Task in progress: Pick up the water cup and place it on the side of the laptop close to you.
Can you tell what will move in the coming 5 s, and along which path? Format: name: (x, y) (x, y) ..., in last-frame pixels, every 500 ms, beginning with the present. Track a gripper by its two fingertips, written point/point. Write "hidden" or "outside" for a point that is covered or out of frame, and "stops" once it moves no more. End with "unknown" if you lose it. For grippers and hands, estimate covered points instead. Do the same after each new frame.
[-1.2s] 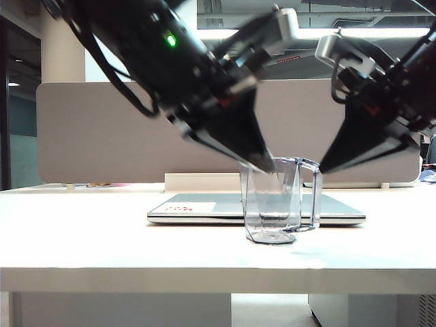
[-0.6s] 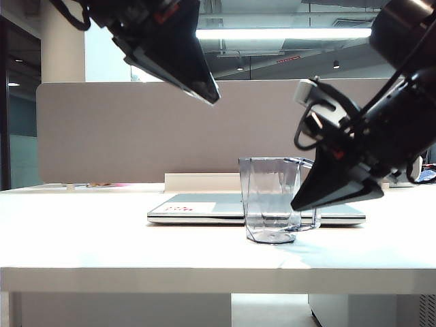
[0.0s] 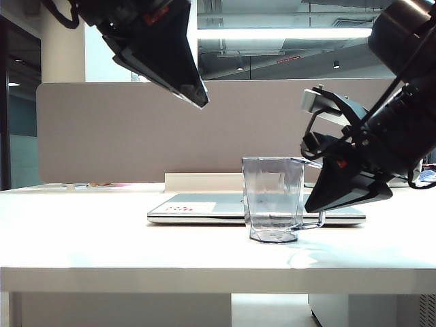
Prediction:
robot's left gripper: (204, 100)/(205, 100) (204, 100)/(204, 100) (196, 99)/(197, 99) (183, 60)/(183, 60) (166, 42)/(166, 42) (146, 30)/(147, 30) (124, 19)/(124, 18) (84, 33)/(84, 33) (63, 37)/(64, 37) outside outside
robot's right gripper: (307, 209)/(307, 209) (316, 207)/(316, 207) (321, 200)/(321, 200) (336, 183)/(337, 183) (390, 129)/(390, 129) outside outside outside stops

